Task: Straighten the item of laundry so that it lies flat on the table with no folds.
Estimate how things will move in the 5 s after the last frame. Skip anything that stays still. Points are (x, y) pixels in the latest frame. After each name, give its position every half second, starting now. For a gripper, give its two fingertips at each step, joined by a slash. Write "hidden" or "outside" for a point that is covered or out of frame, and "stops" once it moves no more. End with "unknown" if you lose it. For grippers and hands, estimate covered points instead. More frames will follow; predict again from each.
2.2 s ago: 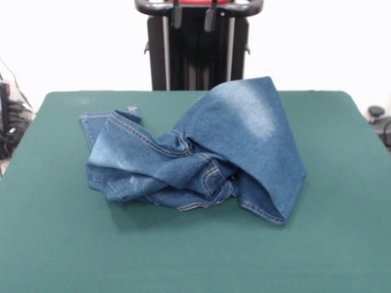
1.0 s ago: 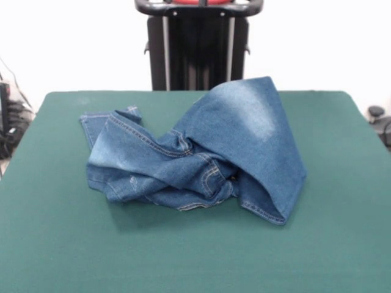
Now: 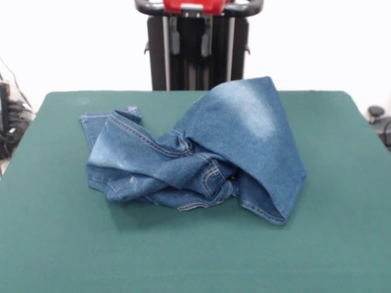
blue jeans: (202, 151) (202, 151) (202, 152) (201, 154) (201, 154) (200, 154) (201, 152) (202, 142) (203, 133) (205, 127) (206, 120)
gripper: (201, 55)/(178, 53) (184, 91)/(164, 89) (181, 125)/(167, 123) (188, 150)/(176, 148) (186, 150)/(177, 149) (181, 149)/(181, 149) (188, 142)/(188, 142) (195, 123)/(195, 123) (199, 116)/(199, 116) (204, 110)/(204, 110) (207, 105)/(207, 105)

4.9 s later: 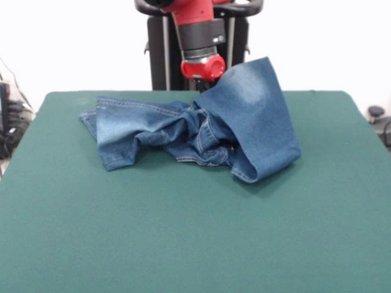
blue jeans: (205, 122) (208, 114) (210, 108) (212, 99) (210, 91) (207, 91) (204, 99) (202, 108) stops
gripper: (206, 106)/(206, 106) (211, 98)/(211, 98) (217, 81)/(217, 81) (213, 38)/(213, 38) (201, 12)/(201, 12) (193, 9)/(193, 9) (190, 17)/(188, 16) (194, 14)/(173, 7) (189, 4)/outside (183, 11)/(161, 5) (168, 26)/(147, 21)

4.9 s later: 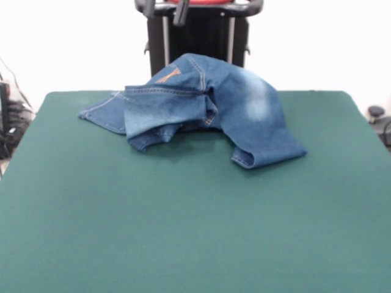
blue jeans: (202, 109) (202, 109) (202, 109) (202, 109) (202, 109) (202, 109) (202, 109) (202, 111) (200, 117) (200, 117) (200, 120)
gripper: (172, 22)/(150, 16) (156, 43)/(139, 41) (152, 74)/(141, 75) (156, 96)/(146, 97) (163, 101)/(151, 101) (167, 86)/(152, 82) (170, 91)/(156, 87) (172, 104)/(160, 99) (163, 117)/(163, 117) (164, 114)/(164, 114) (163, 120)/(163, 120)

